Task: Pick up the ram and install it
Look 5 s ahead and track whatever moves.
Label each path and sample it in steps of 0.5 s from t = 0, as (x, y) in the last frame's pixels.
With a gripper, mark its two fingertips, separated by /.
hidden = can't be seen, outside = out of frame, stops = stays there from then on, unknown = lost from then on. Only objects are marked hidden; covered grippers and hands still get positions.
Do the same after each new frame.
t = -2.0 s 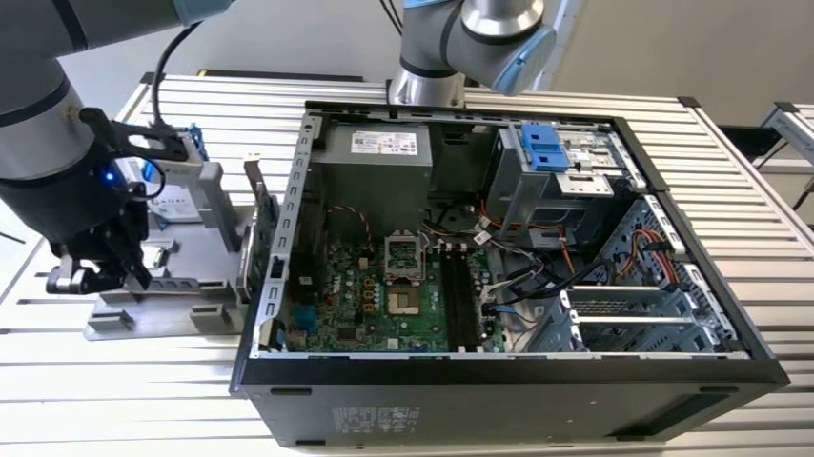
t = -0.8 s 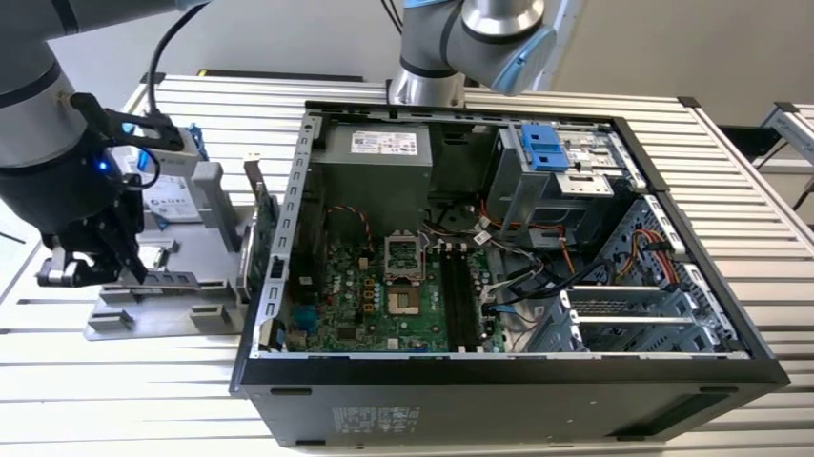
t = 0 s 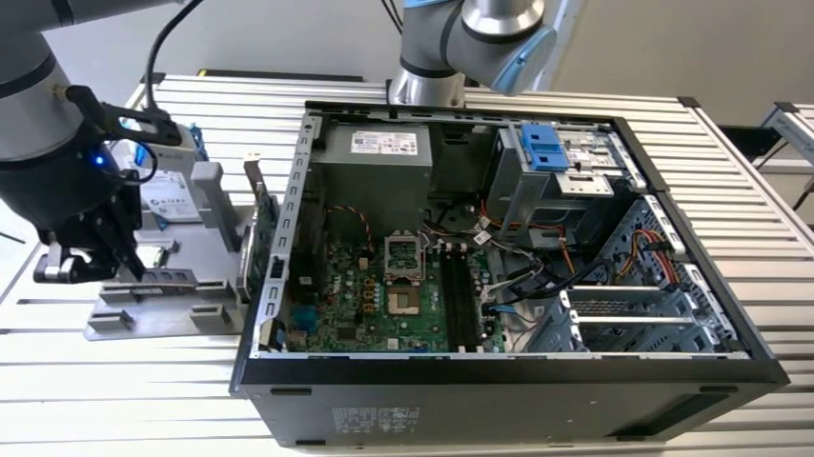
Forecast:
RAM stick: (137, 275) (135, 273) (132, 270) (129, 268) (125, 265) (122, 261) (119, 258) (116, 254) (113, 251) (109, 248) (107, 245)
gripper: (134, 276)/(134, 276) (132, 274)/(132, 274) (129, 270)/(129, 270) (127, 267)/(127, 267) (124, 264)/(124, 264) (122, 261)/(122, 261) (119, 257)/(119, 257) (117, 254)/(117, 254) (115, 251)/(115, 251) (112, 248)/(112, 248) (110, 245)/(110, 245)

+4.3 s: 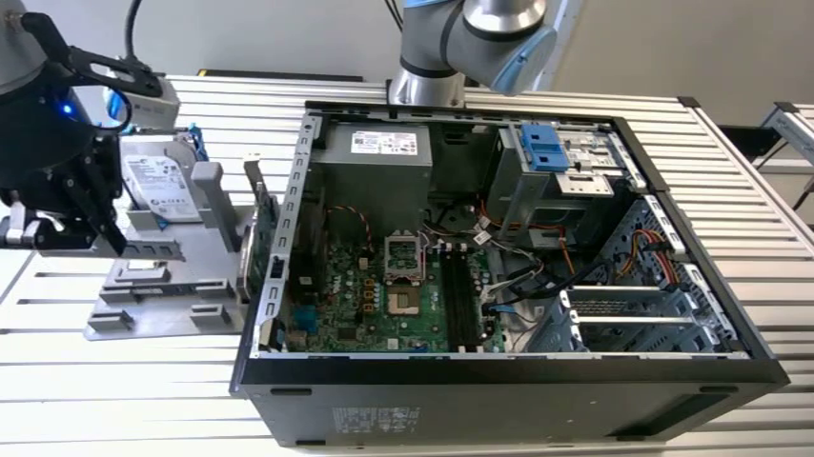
RAM stick: (111, 249) (108, 246) (105, 243) (102, 240) (99, 237) (97, 234) (94, 231) (91, 228) (89, 224) (86, 221) (84, 218)
gripper: (113, 250)/(113, 250) (111, 247)/(111, 247) (109, 243)/(109, 243) (106, 240)/(106, 240) (103, 236)/(103, 236) (101, 233)/(101, 233) (98, 230)/(98, 230) (96, 227)/(96, 227) (94, 224)/(94, 224) (91, 221)/(91, 221) (89, 217)/(89, 217)

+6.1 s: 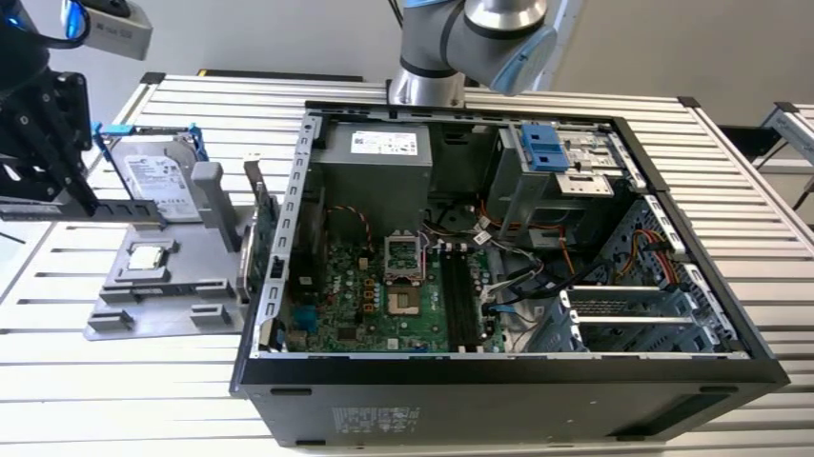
RAM stick: (78, 211) (75, 207) (73, 204) (70, 200) (69, 198) (70, 198) (74, 198) (79, 198) (85, 198) (90, 198) (95, 198)
gripper: (83, 210)/(83, 210) (80, 205)/(80, 205) (76, 201)/(76, 201) (74, 198)/(74, 198) (74, 198)/(74, 198) (76, 198)/(76, 198) (80, 198)/(80, 198) (86, 198)/(86, 198) (91, 198)/(91, 198) (97, 198)/(97, 198) (102, 198)/(102, 198)

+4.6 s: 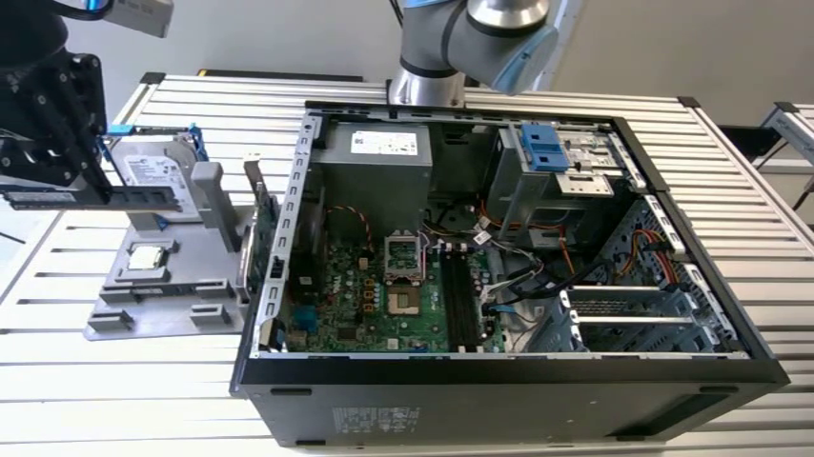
RAM stick: (92, 198) (96, 198) (100, 198) (105, 198) (111, 198) (117, 198) (123, 198) (130, 198) (137, 198) (144, 198) (152, 198)
gripper: (98, 198)/(98, 198) (103, 198)/(103, 198) (109, 198)/(109, 198) (115, 198)/(115, 198) (122, 198)/(122, 198) (128, 199)/(128, 199) (135, 199)/(135, 199) (142, 199)/(142, 199) (149, 199)/(149, 199) (156, 199)/(156, 199) (163, 199)/(163, 199)

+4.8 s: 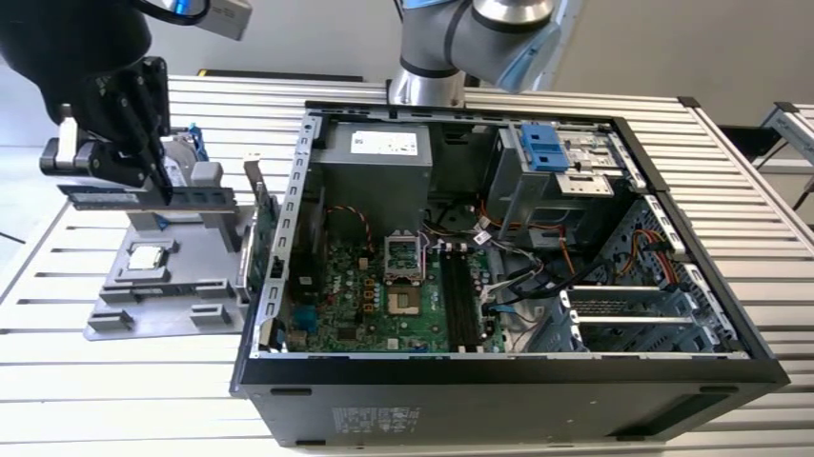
RAM stick: (149, 198) (156, 198) (164, 198) (172, 199) (180, 199) (188, 199) (196, 199) (202, 199) (209, 199) (215, 199) (222, 199)
gripper: (160, 199)/(160, 199) (167, 199)/(167, 199) (176, 199)/(176, 199) (185, 199)/(185, 199) (192, 199)/(192, 199) (199, 199)/(199, 199) (206, 199)/(206, 199) (212, 200)/(212, 200) (219, 200)/(219, 200) (226, 200)/(226, 200) (232, 200)/(232, 200)

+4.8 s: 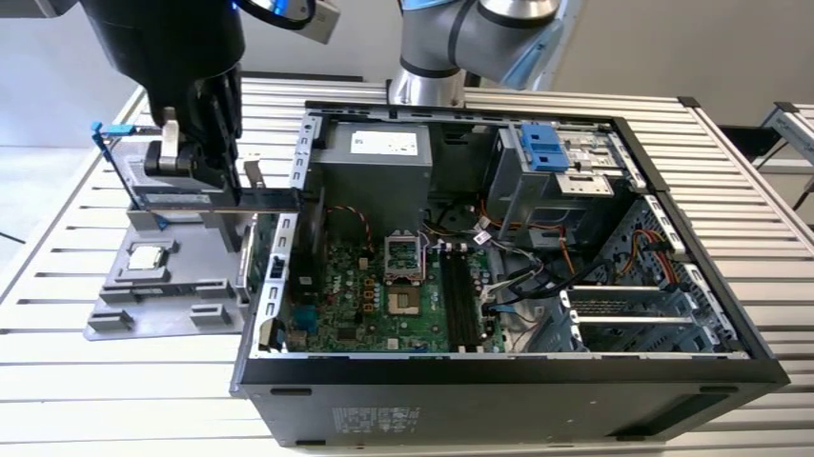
RAM stick: (219, 199) (226, 199) (233, 199) (239, 199) (246, 199) (253, 199) (261, 200) (270, 201) (277, 201) (285, 201) (292, 201)
gripper: (230, 200)/(230, 200) (236, 200)/(236, 200) (242, 200)/(242, 200) (250, 200)/(250, 200) (257, 200)/(257, 200) (264, 200)/(264, 200) (272, 200)/(272, 200) (280, 200)/(280, 200) (287, 200)/(287, 200) (294, 201)/(294, 201) (302, 201)/(302, 201)

